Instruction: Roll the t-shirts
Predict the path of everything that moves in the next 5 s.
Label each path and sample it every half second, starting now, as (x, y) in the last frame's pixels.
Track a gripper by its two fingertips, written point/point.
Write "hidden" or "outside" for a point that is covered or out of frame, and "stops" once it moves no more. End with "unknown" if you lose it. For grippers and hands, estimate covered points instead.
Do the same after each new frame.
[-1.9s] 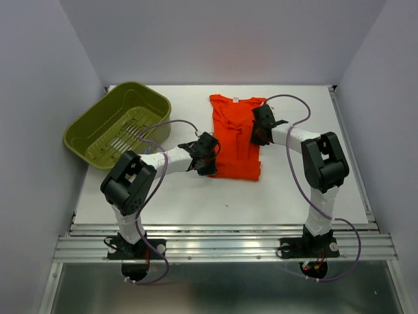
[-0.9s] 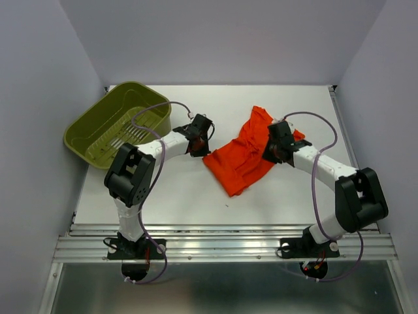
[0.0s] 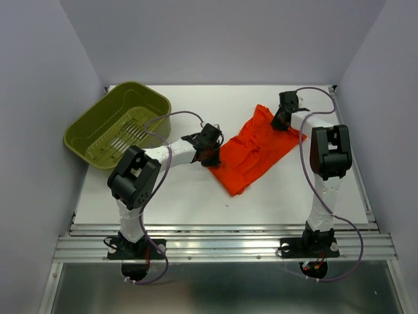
robot's left gripper: (218, 165)/(218, 165) (219, 165)/(219, 165) (216, 162)/(216, 162) stops
robot's right gripper: (276, 128)/(276, 128) (283, 140)/(283, 140) (294, 132)/(298, 135) (285, 125)/(291, 127) (274, 127)/(280, 128) (277, 127)/(277, 127) (277, 125)/(277, 125) (276, 116)/(276, 116) (273, 112)/(273, 112) (266, 109)/(269, 110) (271, 115)/(274, 116)

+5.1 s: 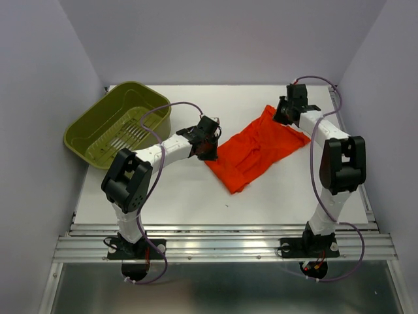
robot's left gripper: (215, 160)/(215, 160) (217, 161)/(217, 161) (215, 162)/(215, 162) (210, 155)/(210, 155) (208, 132)/(208, 132) (167, 115)/(167, 115) (165, 125)/(165, 125) (168, 129)/(168, 129) (185, 150)/(201, 147) (195, 164)/(212, 158) (203, 167)/(219, 162)
robot's right gripper: (273, 119)/(275, 119) (278, 136)/(278, 136) (284, 140)/(284, 140) (288, 148)/(288, 149) (244, 141)/(251, 142) (209, 161)/(223, 156) (210, 171)/(223, 163) (217, 179)/(225, 173) (225, 179)/(225, 179) stops

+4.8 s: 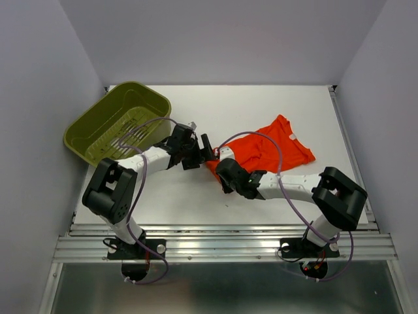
robot's left gripper: (200, 165)/(217, 159) (208, 164)/(221, 160) (213, 163)/(213, 163) (210, 165)/(210, 165) (209, 166)/(209, 166) (209, 166)/(209, 166) (202, 159)/(216, 155) (201, 152)/(216, 149) (205, 154)/(213, 152) (216, 157)/(216, 157) (220, 161)/(220, 161)
robot's right gripper: (224, 182)/(224, 182) (224, 182)/(224, 182) (219, 187)/(232, 180) (215, 185)/(230, 176) (217, 189)/(229, 181) (222, 185)/(223, 184) (219, 184)/(221, 184) (221, 184)/(223, 184) (226, 186)/(227, 186) (229, 185)/(230, 186) (230, 185)/(231, 186)

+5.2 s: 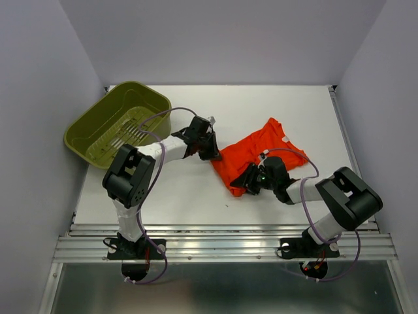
robot's right gripper: (229, 184)/(233, 188) (234, 182)/(245, 188) (239, 180)/(254, 183) (233, 186)/(244, 187) (235, 186)/(235, 186) (235, 196)/(235, 196) (234, 194)/(234, 195) (234, 188)/(244, 192) (244, 193)/(246, 194) (241, 199)/(241, 199) (237, 198)/(237, 198)

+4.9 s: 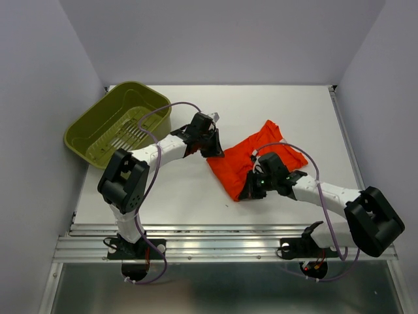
robot's right gripper: (237, 199)/(237, 199) (239, 191)/(239, 191) (241, 193)/(241, 193) (244, 190)/(244, 190) (232, 185)/(232, 185) (234, 197)/(234, 197) (234, 192)/(234, 192) (234, 187)/(234, 187) (232, 193)/(232, 193) (233, 193)/(233, 193) (247, 176)/(247, 176)

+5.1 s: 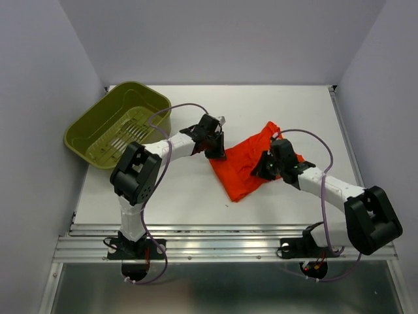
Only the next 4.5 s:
robot's left gripper: (226, 159)/(226, 159) (233, 162)/(233, 162) (249, 180)/(249, 180) (246, 185)/(246, 185) (246, 185)/(246, 185) (259, 162)/(259, 162) (213, 130)/(213, 130) (204, 138)/(204, 138) (204, 139)/(204, 139) (205, 144)/(205, 144)
robot's right gripper: (250, 174)/(250, 174) (274, 166)/(274, 166) (282, 162)/(282, 162) (282, 156)/(282, 156) (282, 153)/(282, 153) (283, 141)/(283, 141) (248, 158)/(253, 158) (232, 187)/(240, 182) (232, 192)/(241, 186) (233, 191)/(235, 190)

